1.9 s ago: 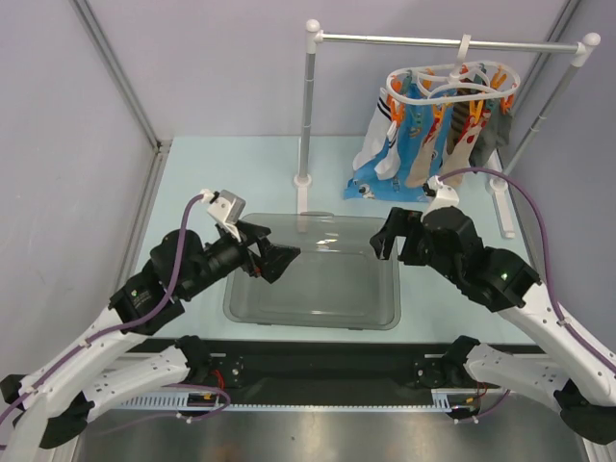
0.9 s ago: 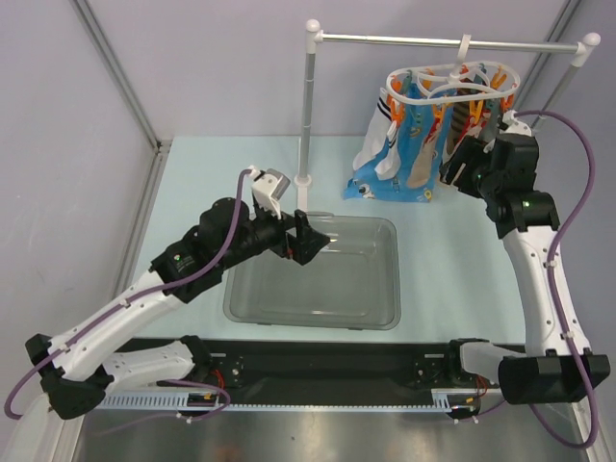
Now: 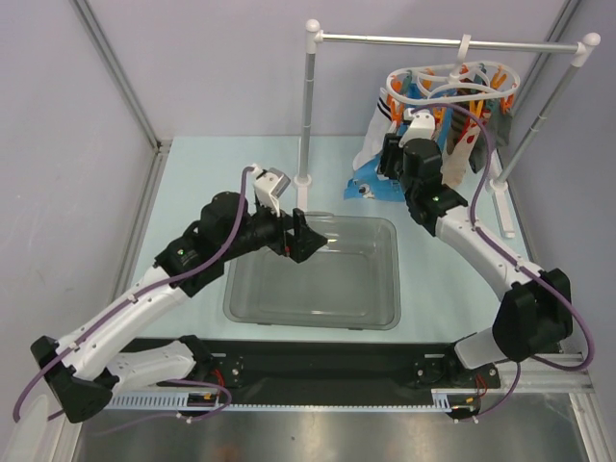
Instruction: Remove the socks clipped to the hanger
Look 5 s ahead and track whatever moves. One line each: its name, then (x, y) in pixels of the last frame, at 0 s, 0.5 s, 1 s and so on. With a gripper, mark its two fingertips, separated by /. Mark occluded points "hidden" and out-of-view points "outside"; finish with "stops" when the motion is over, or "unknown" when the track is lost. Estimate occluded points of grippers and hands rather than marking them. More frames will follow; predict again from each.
white sock with black stripes: (390, 154) (390, 154) (393, 159) (397, 163) (395, 173) (395, 177) (396, 177) (397, 177) (399, 180) (379, 202) (358, 224)
white sock with black stripes: (374, 132) (374, 132) (376, 132) (377, 132) (380, 134) (381, 136) (381, 136) (381, 136) (381, 136) (380, 143) (379, 150)
robot's left gripper: (300, 222)/(326, 238) (300, 221)/(326, 236) (336, 194)/(360, 209) (365, 182)/(388, 199) (379, 182)/(390, 190) (388, 188)/(388, 188) (389, 187)/(389, 187) (390, 195)/(390, 195) (390, 197)/(390, 197) (390, 198)/(390, 198) (372, 217)/(372, 217)
robot's right gripper: (382, 153)/(400, 153) (397, 143)/(398, 143) (408, 146)/(408, 146) (405, 151)/(405, 151) (401, 156)/(401, 156) (401, 158)/(403, 159) (413, 133)/(439, 139) (404, 120)/(431, 122) (398, 115)/(422, 115) (408, 116)/(412, 116) (415, 125)/(416, 125)

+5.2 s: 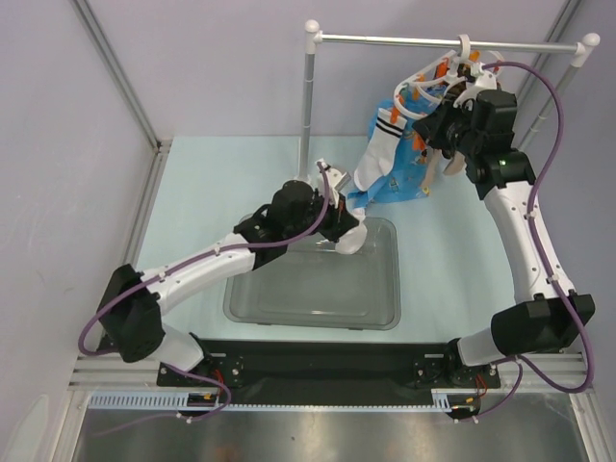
white sock with black stripes: (350, 232) (333, 248) (322, 257) stops
white sock with black stripes: (379, 152) (381, 157) (385, 162) (385, 162) (385, 162) (389, 169) (394, 178) (398, 184) stops
beige and red reindeer sock: (436, 152) (437, 150) (437, 152) (440, 150) (440, 150) (442, 150) (444, 149) (448, 149) (452, 148) (442, 154) hidden
blue patterned cloth: (399, 154) (398, 155) (398, 156) (398, 156) (398, 156) (395, 161) (393, 166) (391, 171) stops
robot's left gripper: (358, 221)/(358, 221) (327, 226)/(348, 236) (343, 160)/(362, 173) (363, 157)/(378, 169) (370, 157)/(380, 165) (378, 164)/(383, 169) (385, 175)/(385, 175) (400, 185)/(400, 185) stops
robot's right gripper: (417, 125)/(419, 126) (426, 126)/(429, 126) (426, 127)/(429, 127) (424, 128)/(426, 129) (423, 128)/(426, 129) (423, 129)/(425, 129) (423, 132)/(434, 136) (435, 136)/(453, 144) (406, 118)/(428, 124) (408, 120)/(427, 126) (401, 142)/(416, 147)

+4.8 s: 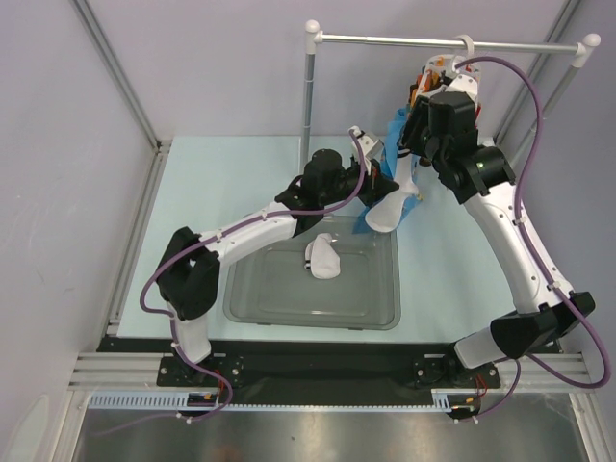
white sock with black stripes: (397, 183) (397, 184) (393, 186) (396, 186) (400, 187) (405, 190) (407, 193) (407, 193) (405, 218) (363, 239) (316, 279)
robot's left gripper: (399, 186)/(399, 186) (399, 186)/(400, 186) (384, 177)/(400, 194) (390, 161)/(406, 180) (402, 189)/(405, 192) (411, 201)/(411, 201) (413, 199)/(413, 199) (413, 199)/(413, 199) (412, 203)/(412, 203) (375, 218)/(375, 218) (312, 252)/(329, 261)
robot's right gripper: (404, 130)/(422, 136) (407, 147)/(407, 147) (407, 147)/(407, 147) (407, 147)/(407, 147) (408, 148)/(408, 148) (411, 127)/(430, 133) (410, 124)/(431, 129) (412, 124)/(430, 128) (420, 123)/(422, 124) (400, 130)/(423, 134) (404, 170)/(439, 175)

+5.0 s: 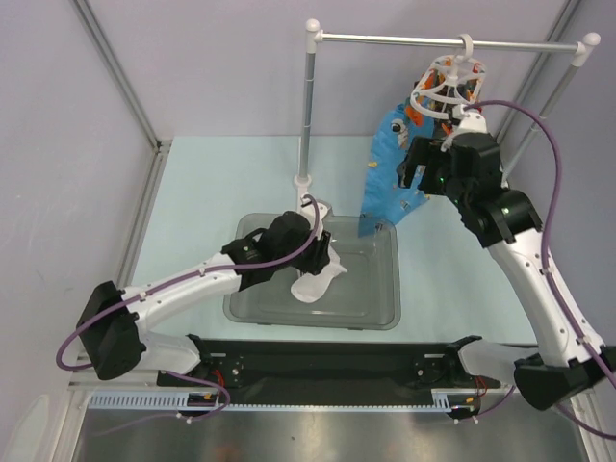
beige and red reindeer sock: hidden hidden (436, 155) (437, 154) (437, 155) (433, 158) (429, 161) stops
blue patterned cloth: (396, 167) (396, 160) (396, 156) stops
robot's left gripper: (316, 253)/(328, 259) (293, 237)/(322, 251) (293, 235)/(320, 254) (295, 237)/(321, 256) (300, 236)/(325, 255) (328, 219)/(352, 234) (377, 177)/(402, 201) (410, 202)/(416, 209) (414, 203)/(414, 203) stops
robot's right gripper: (400, 167)/(436, 171) (448, 177)/(478, 190) (439, 169)/(459, 177) (420, 157)/(446, 163) (434, 160)/(438, 161) (433, 160)/(433, 160) (415, 175)/(415, 175) (411, 176)/(411, 176) (442, 137)/(461, 145) (448, 116)/(467, 123) (440, 110)/(456, 114)

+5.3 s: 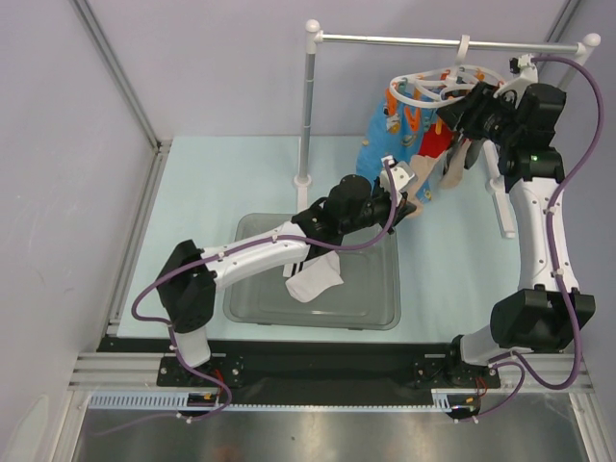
beige and red reindeer sock: (426, 165) (398, 223) (344, 237) (311, 265) (304, 272) stops
beige and red reindeer sock: (459, 152) (458, 152) (458, 150) (461, 149) (462, 148) (463, 153) (454, 156) (439, 158) (428, 159) (422, 159) (422, 159)
grey sock: (480, 135) (480, 135) (481, 132) (482, 132) (482, 132) (482, 132) hidden hidden (467, 164) stops
robot's left gripper: (416, 207)/(416, 207) (410, 212)/(410, 212) (351, 229)/(351, 229) (302, 232)/(330, 247) (290, 230)/(319, 247) (297, 233)/(324, 250) (305, 229)/(330, 247) (336, 198)/(361, 218) (378, 180)/(396, 197) (392, 192)/(392, 192) (391, 193)/(391, 193)
robot's right gripper: (440, 110)/(453, 113) (443, 112)/(449, 113) (438, 125)/(458, 132) (436, 164)/(461, 175) (444, 160)/(470, 171) (453, 166)/(455, 166) (447, 160)/(447, 160) (413, 178)/(413, 178) (402, 176)/(402, 176) (405, 165)/(424, 173) (459, 123)/(478, 138)

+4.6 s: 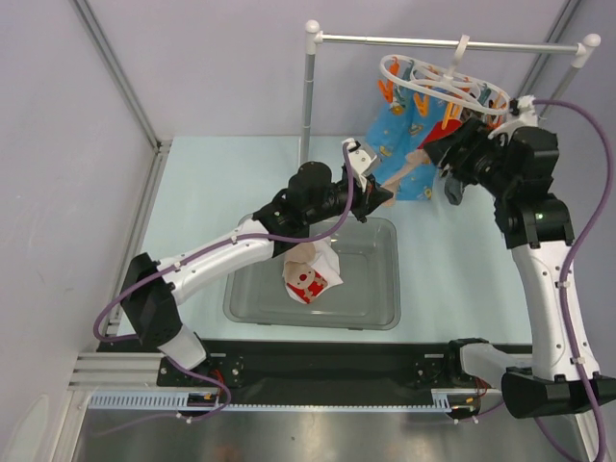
beige and red reindeer sock: (422, 159) (422, 159) (422, 159) (421, 161) (392, 198) (345, 230) (324, 248) (319, 260) stops
grey sock: (465, 161) (467, 160) (469, 159) (468, 159) (468, 159) (470, 155) (473, 151) (475, 150) (473, 152) (466, 157) (449, 167)
robot's left gripper: (391, 193)/(391, 193) (391, 193)/(391, 193) (392, 193)/(392, 193) (393, 195)/(393, 195) (393, 196)/(393, 196) (343, 217)/(343, 217) (295, 238)/(323, 254) (292, 229)/(319, 250) (291, 231)/(316, 253) (300, 229)/(324, 249) (340, 191)/(365, 211)
robot's right gripper: (426, 145)/(447, 155) (456, 120)/(475, 135) (448, 105)/(469, 117) (443, 105)/(457, 113) (449, 107)/(450, 108) (443, 112)/(467, 123) (436, 175)/(467, 188) (453, 170)/(483, 181) (455, 171)/(463, 173) (448, 163)/(448, 163) (418, 184)/(418, 184)

